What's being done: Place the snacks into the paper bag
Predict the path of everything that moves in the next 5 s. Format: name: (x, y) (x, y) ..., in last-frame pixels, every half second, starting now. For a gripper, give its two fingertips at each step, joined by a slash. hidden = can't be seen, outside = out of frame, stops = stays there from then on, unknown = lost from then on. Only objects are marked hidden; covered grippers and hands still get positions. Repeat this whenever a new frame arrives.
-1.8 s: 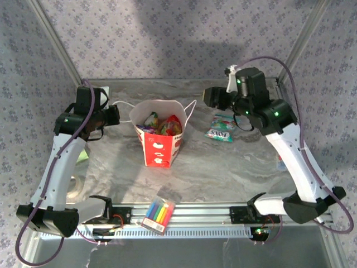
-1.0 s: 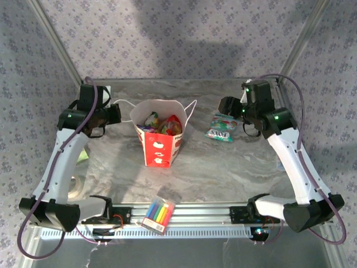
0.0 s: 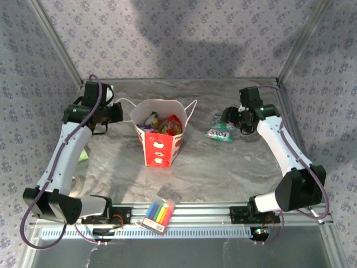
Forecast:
teal candy packet: (222, 128) (222, 128) (222, 128) (222, 128) (222, 128) (222, 128) (222, 127) (221, 122) (221, 115) (221, 104) (221, 91)
robot's right gripper: (225, 119)/(238, 125) (223, 122)/(237, 128) (220, 126)/(237, 133) (218, 132)/(235, 139) (215, 130)/(231, 137) (215, 131)/(229, 136) (220, 132)/(224, 133) (223, 131)/(224, 131) (224, 125)/(224, 125) (225, 113)/(226, 113) (225, 102)/(225, 102)

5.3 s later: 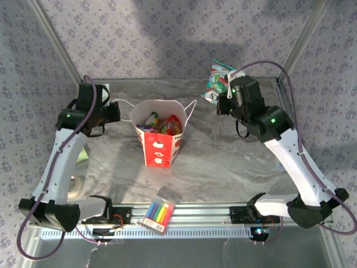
teal candy packet: (221, 83) (204, 77) (174, 82) (166, 91) (163, 101) (162, 106) (163, 109) (164, 111) stops
robot's right gripper: (222, 96)/(223, 95) (206, 89)/(207, 89) (179, 93)/(179, 93) (171, 102)/(172, 102) (169, 108)/(170, 108) (169, 113)/(170, 113) (164, 116)/(173, 112) (159, 115)/(175, 106) (171, 105)/(189, 96) (162, 109)/(176, 103) (163, 113)/(176, 109)

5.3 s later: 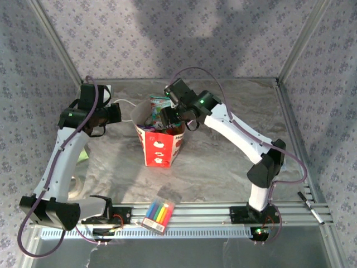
teal candy packet: (165, 113) (164, 114) (164, 116) (162, 118) stops
robot's left gripper: (116, 113)/(117, 113) (116, 113)/(117, 113) (116, 115)/(117, 114) (115, 115)/(116, 115) (115, 115)/(116, 115) (118, 112)/(119, 112) (122, 106)/(132, 105) (96, 102)/(111, 100) (85, 117)/(99, 113) (91, 136)/(104, 133) (96, 133)/(109, 130)
robot's right gripper: (165, 118)/(177, 115) (168, 119)/(169, 119) (165, 122)/(166, 122) (158, 132)/(162, 130) (160, 124)/(173, 119) (176, 110)/(192, 105) (217, 112)/(236, 111) (233, 115)/(254, 116) (243, 117)/(265, 120) (250, 127)/(270, 134) (252, 130)/(271, 138)

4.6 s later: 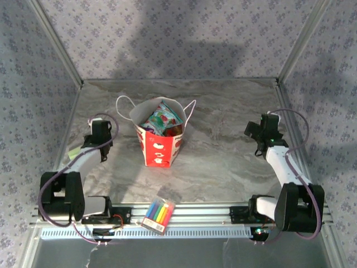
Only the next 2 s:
robot's left gripper: (91, 139)/(104, 136) (97, 131)/(109, 129) (100, 129)/(115, 127) stops
robot's right gripper: (252, 127)/(271, 135) (252, 129)/(271, 136) (241, 126)/(261, 129) stops

